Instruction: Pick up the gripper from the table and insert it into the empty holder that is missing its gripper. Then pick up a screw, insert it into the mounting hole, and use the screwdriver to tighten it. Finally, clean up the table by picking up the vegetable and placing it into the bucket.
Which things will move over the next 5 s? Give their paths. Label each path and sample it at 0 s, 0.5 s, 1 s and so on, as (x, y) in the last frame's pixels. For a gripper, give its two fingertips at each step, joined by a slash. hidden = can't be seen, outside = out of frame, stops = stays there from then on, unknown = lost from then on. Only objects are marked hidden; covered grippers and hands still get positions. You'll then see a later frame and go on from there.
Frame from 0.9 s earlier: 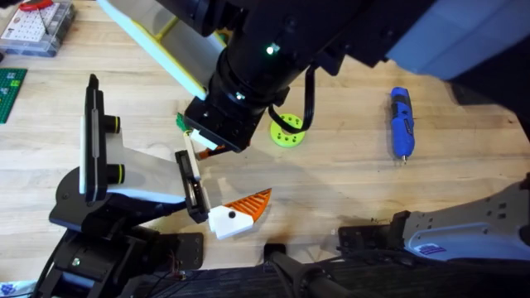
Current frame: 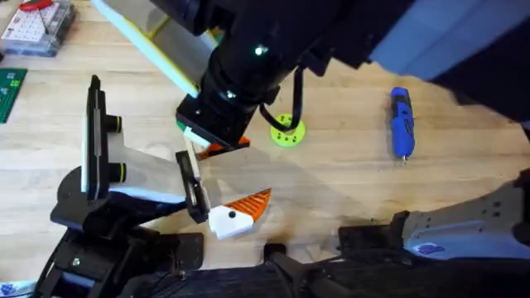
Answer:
right gripper: (212, 135)/(215, 130) (210, 137)/(214, 132) (210, 138)/(213, 133) (208, 140)/(211, 135) (208, 140)/(211, 135) (208, 141)/(211, 136) (209, 142)/(212, 137) (209, 142)/(213, 137) (209, 141)/(212, 136) (208, 142)/(213, 135) (205, 150)/(216, 128)

